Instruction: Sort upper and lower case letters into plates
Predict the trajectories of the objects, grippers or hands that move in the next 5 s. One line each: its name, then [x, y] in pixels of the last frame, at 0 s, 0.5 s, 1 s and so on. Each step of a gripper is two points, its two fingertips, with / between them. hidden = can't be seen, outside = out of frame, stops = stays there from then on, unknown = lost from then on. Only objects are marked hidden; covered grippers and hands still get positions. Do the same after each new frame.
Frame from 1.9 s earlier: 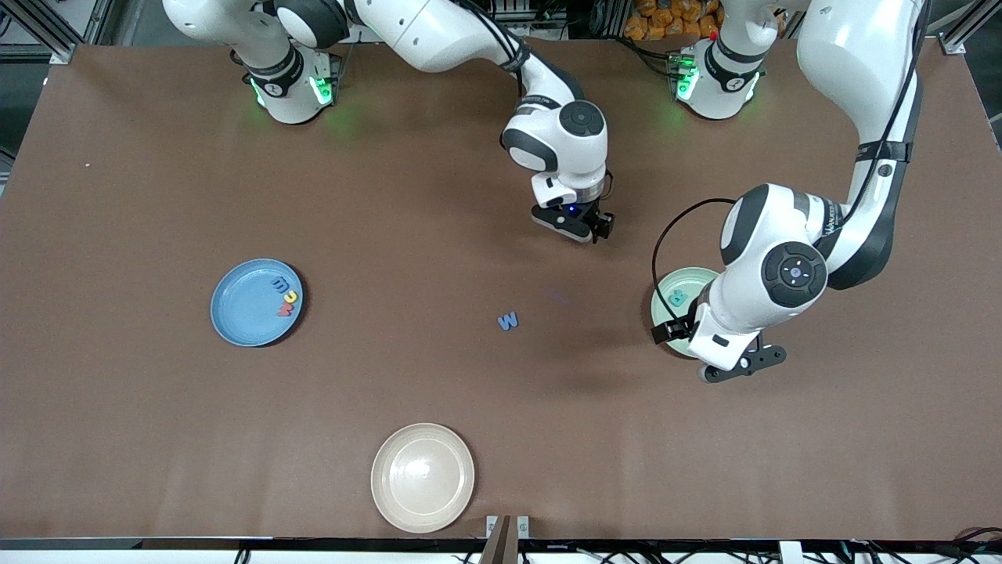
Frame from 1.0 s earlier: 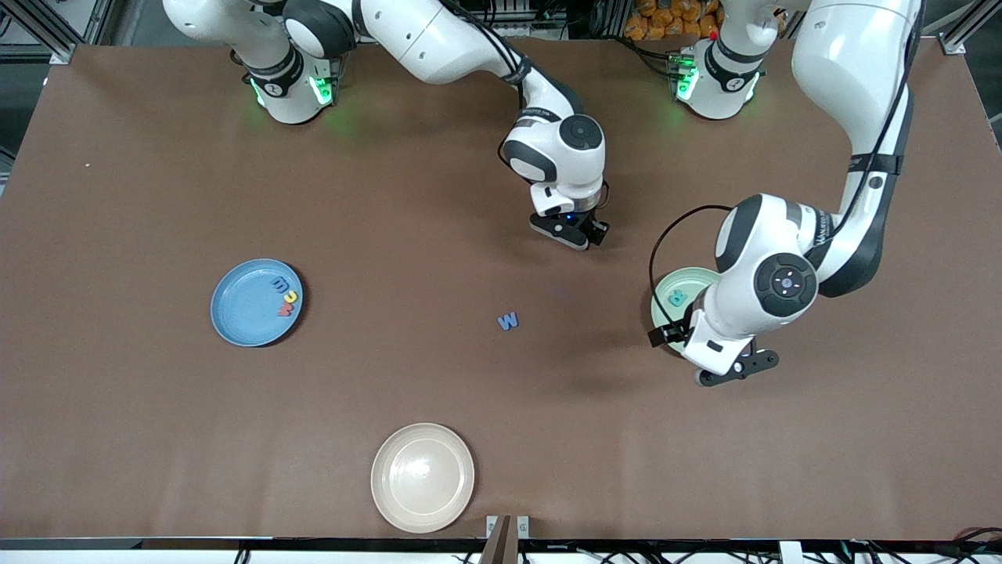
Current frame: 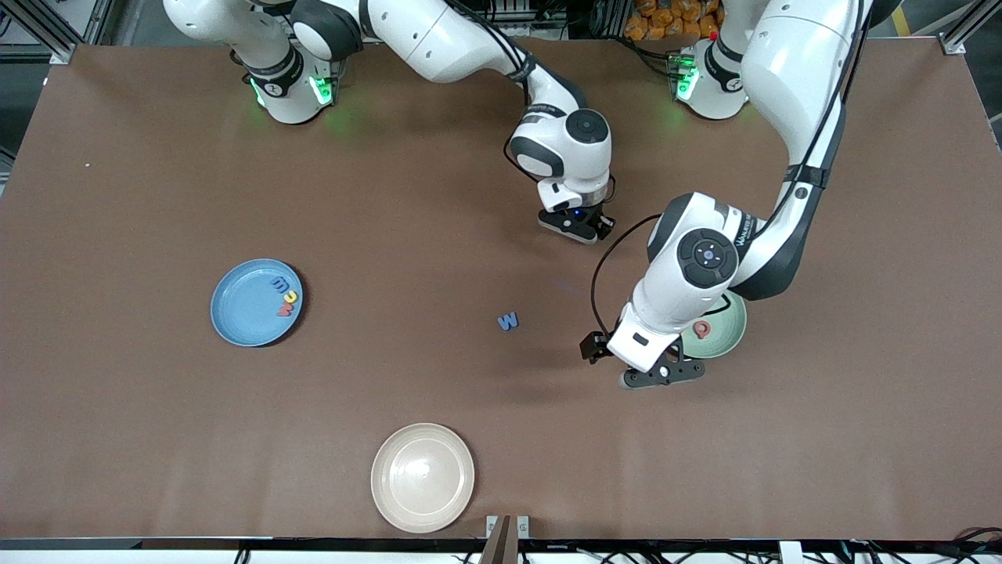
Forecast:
robot's left gripper: [592, 359]/[638, 352] [594, 369]/[640, 361] [599, 374]/[646, 366] [599, 375]/[647, 368] [557, 350]/[606, 356] [506, 332]/[550, 341] [490, 326]/[531, 328] [487, 324]/[523, 308] [493, 326]/[526, 304] stops
robot's right gripper: [576, 234]/[590, 240] [576, 235]/[588, 239] [569, 235]/[581, 240] [547, 247]/[559, 253] [448, 267]/[462, 272] [323, 279]/[338, 281] [258, 279]/[273, 277] [247, 289]/[260, 284] [234, 293]/[264, 283] [205, 291]/[251, 272] [129, 259]/[185, 238]

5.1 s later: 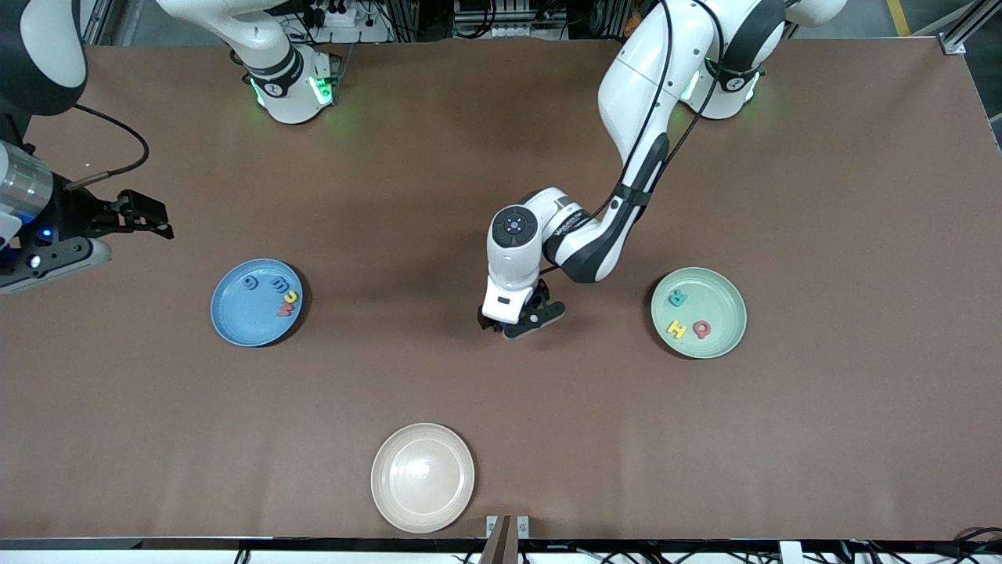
robot's left gripper: [495, 327]/[530, 310] [493, 330]/[525, 315] [498, 329]/[515, 321] [502, 324]/[519, 316] [510, 322]/[525, 314] [533, 319]/[549, 312] [604, 329]/[621, 324] [679, 320]/[697, 317] [705, 303]/[726, 300] [696, 314]/[741, 307] [711, 337]/[759, 330]
robot's right gripper: [112, 254]/[170, 233] [93, 255]/[151, 238] [81, 248]/[144, 238] [79, 228]/[144, 217] [86, 229]/[149, 224] [86, 219]/[149, 218] [79, 212]/[144, 210] [75, 205]/[139, 204] [71, 203]/[135, 202] stops

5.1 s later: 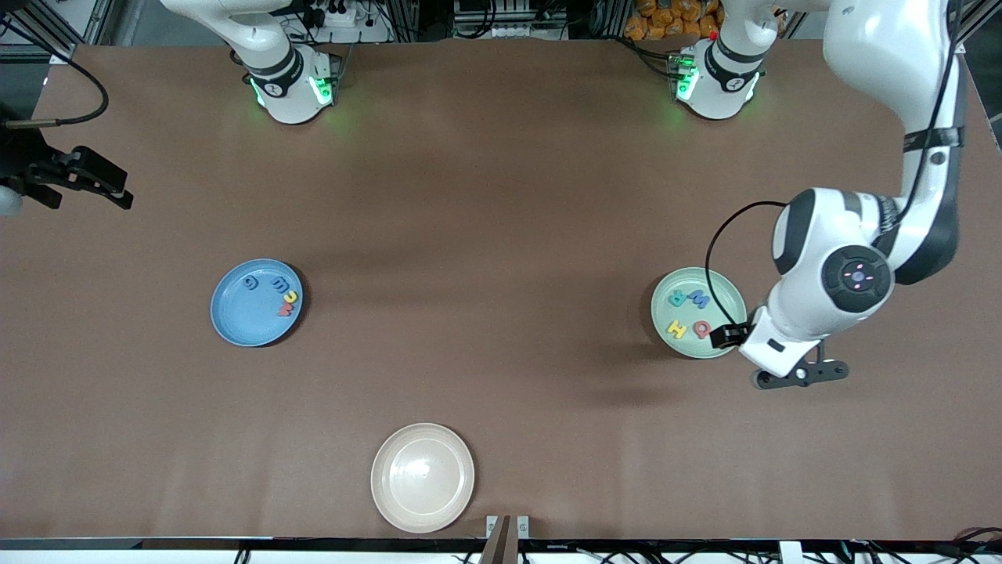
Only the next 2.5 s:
robot's left gripper: [722, 344]/[771, 336] [776, 335]/[833, 323] [829, 277]/[894, 261] [898, 207]/[971, 191] [893, 204]/[966, 188] [875, 199]/[942, 187]

